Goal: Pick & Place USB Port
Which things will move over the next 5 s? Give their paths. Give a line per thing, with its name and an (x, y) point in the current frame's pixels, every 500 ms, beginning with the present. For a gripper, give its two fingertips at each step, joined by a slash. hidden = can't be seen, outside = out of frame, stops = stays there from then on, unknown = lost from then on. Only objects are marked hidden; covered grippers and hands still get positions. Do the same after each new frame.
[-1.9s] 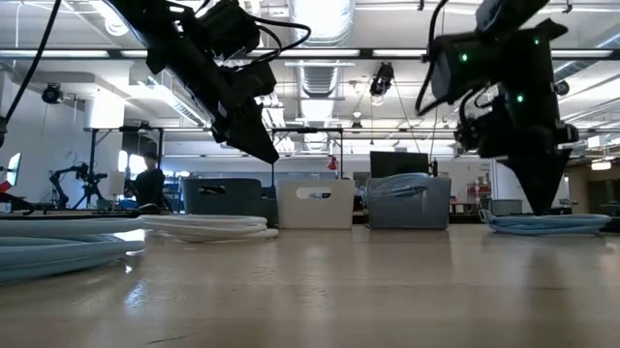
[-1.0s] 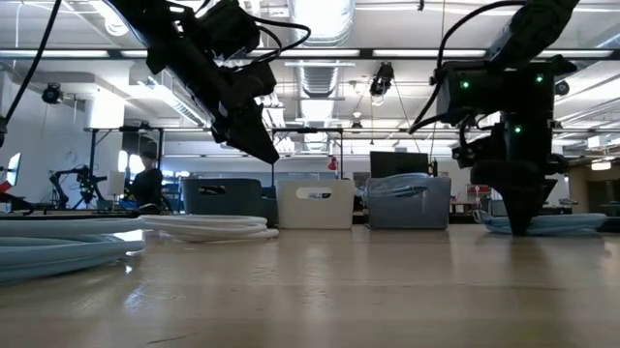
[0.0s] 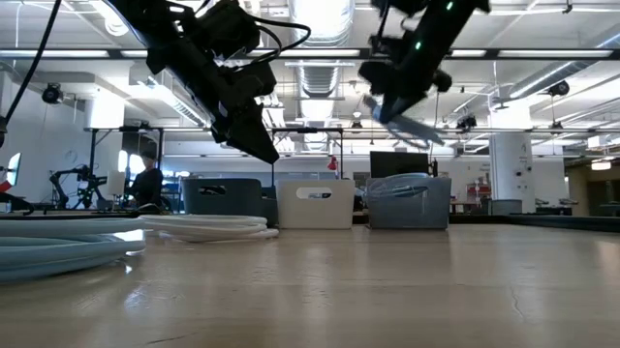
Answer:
coiled blue cable: (405, 124) (407, 186) (405, 184) (405, 183) (405, 183) (405, 183) (405, 184) (410, 184) (416, 183) stops
grey plastic bin: (409, 203) (419, 203) (418, 203) (418, 203) (418, 203) (418, 203) (418, 203) (420, 203) (423, 203) stops
robot's right gripper: (383, 123)/(383, 123) (386, 195)/(388, 194) (376, 191)/(382, 187) (383, 175)/(391, 170) (385, 123)/(392, 121) (409, 143)/(417, 142) (414, 173)/(422, 171) (417, 185)/(422, 183) (430, 183)/(430, 183) (427, 164)/(427, 164) (389, 153)/(389, 153)

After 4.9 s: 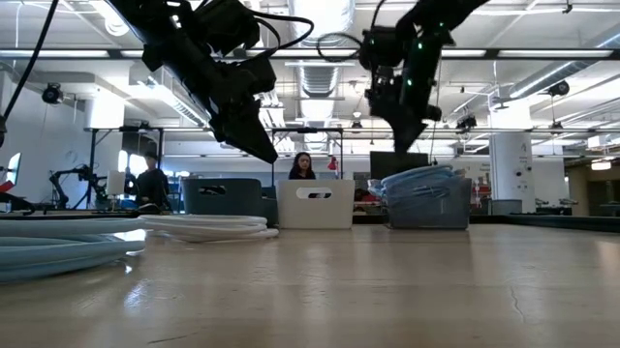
coiled blue cable: (53, 248) (53, 248) (53, 248) (53, 248) (53, 248) (53, 248) (63, 245) (134, 225) (265, 191) (282, 187) (299, 183)
robot's left gripper: (272, 161)/(273, 158) (259, 137)/(253, 133) (232, 156)/(212, 153) (238, 158)/(215, 159) (243, 159)/(222, 161) (186, 183)/(153, 176) (139, 244)/(105, 241) (216, 203)/(211, 204) (284, 155)/(283, 156) (296, 142)/(295, 143) (306, 132)/(306, 133)
robot's right gripper: (398, 157)/(398, 157) (377, 145)/(377, 145) (371, 140)/(371, 140) (345, 130)/(345, 130) (351, 144)/(349, 144) (348, 146)/(347, 145) (343, 143)/(342, 143) (349, 121)/(349, 123) (326, 116)/(328, 128) (322, 132)/(325, 144) (321, 138)/(324, 146)

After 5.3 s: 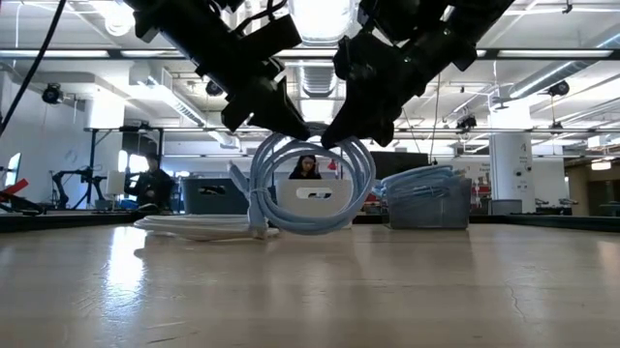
coiled blue cable: (309, 181) (341, 175) (391, 104) (418, 171) (426, 182) stops
coiled white cable: (206, 227) (206, 227) (206, 227) (206, 227) (206, 227) (206, 227) (212, 226) (218, 224) (227, 223) (239, 224) (251, 224)
robot's left gripper: (306, 131)/(306, 133) (306, 130)/(307, 136) (303, 133)/(304, 139) (303, 133)/(304, 139) (303, 133)/(304, 139) (280, 160)/(276, 166) (253, 190)/(245, 197) (254, 227)/(248, 235) (260, 224)/(260, 225) (274, 208)/(269, 215) (272, 226)/(265, 236)
robot's right gripper: (324, 144)/(324, 145) (351, 140)/(351, 140) (398, 77)/(398, 77) (435, 164)/(436, 164) (431, 148)/(435, 147) (433, 135)/(442, 133) (386, 88)/(394, 91) (386, 89)/(393, 92) (397, 112)/(403, 114) (411, 135)/(416, 134) (413, 137)/(417, 136)

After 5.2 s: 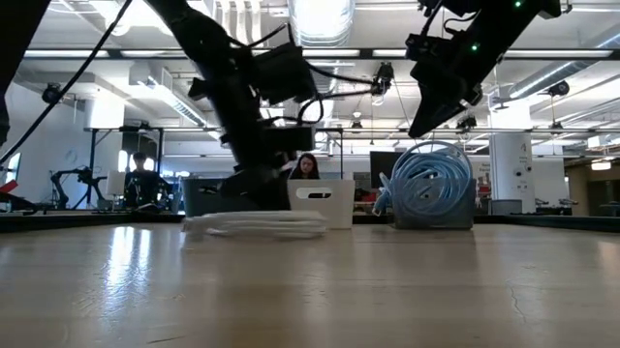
coiled white cable: (256, 224) (324, 151) (332, 136) (311, 176) (301, 186) (297, 191) stops
white plastic bin: (316, 204) (316, 204) (316, 204) (314, 204) (305, 204) stops
robot's left gripper: (283, 223)/(283, 224) (337, 140)/(337, 141) (330, 123)/(330, 124) (307, 160)/(308, 161) (299, 182)/(302, 187) (295, 159)/(299, 170) (298, 152)/(301, 163) (328, 148)/(331, 152) (340, 157)/(345, 161) (336, 165)/(341, 169) (347, 166)/(351, 167)
robot's right gripper: (411, 136)/(416, 136) (410, 135)/(413, 135) (411, 137)/(414, 137) (410, 136)/(413, 136) (409, 136)/(412, 136) (409, 136)/(412, 135) (411, 139)/(413, 139) (462, 133)/(460, 137) outside outside outside

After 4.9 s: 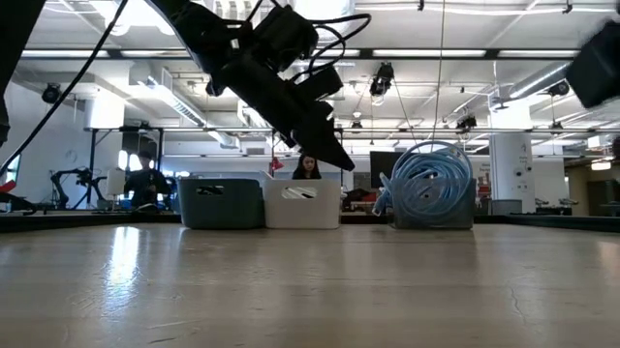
coiled white cable: hidden (459, 133) (331, 124) (306, 165) (294, 184) stops
robot's left gripper: (344, 167)/(348, 169) (344, 84)/(348, 82) (303, 86)/(308, 86) (251, 102)/(258, 110) (255, 110)/(262, 117) (256, 113)/(263, 119) (270, 119)/(275, 120) (225, 98)/(225, 94) (191, 89)/(187, 83) (173, 76)/(167, 69) (165, 76)/(159, 69)
robot's right gripper: outside (430, 125)/(430, 125) (338, 107)/(338, 107) (320, 163)/(320, 163) (304, 187)/(307, 185) (313, 151)/(317, 149) (359, 84)/(361, 87) (415, 51)/(412, 60) (455, 66)/(450, 74) (493, 51)/(481, 61) (499, 58)/(487, 67)

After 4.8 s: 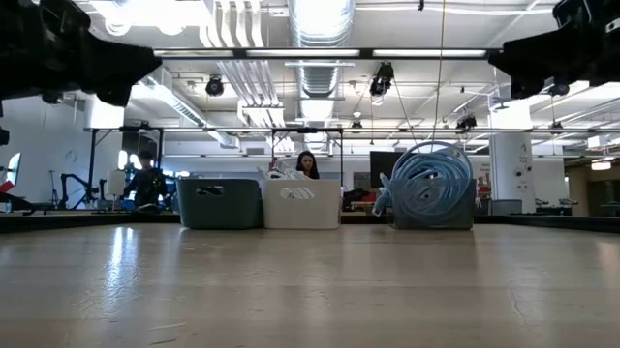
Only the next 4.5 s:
robot's left gripper: (166, 68)/(159, 61) (166, 81)/(160, 73) (166, 103)/(162, 97) (167, 113)/(163, 108) stops
robot's right gripper: (503, 47)/(490, 57) (495, 68)/(483, 77) (494, 72)/(482, 81) (493, 77)/(482, 85) (479, 103)/(473, 110) stops

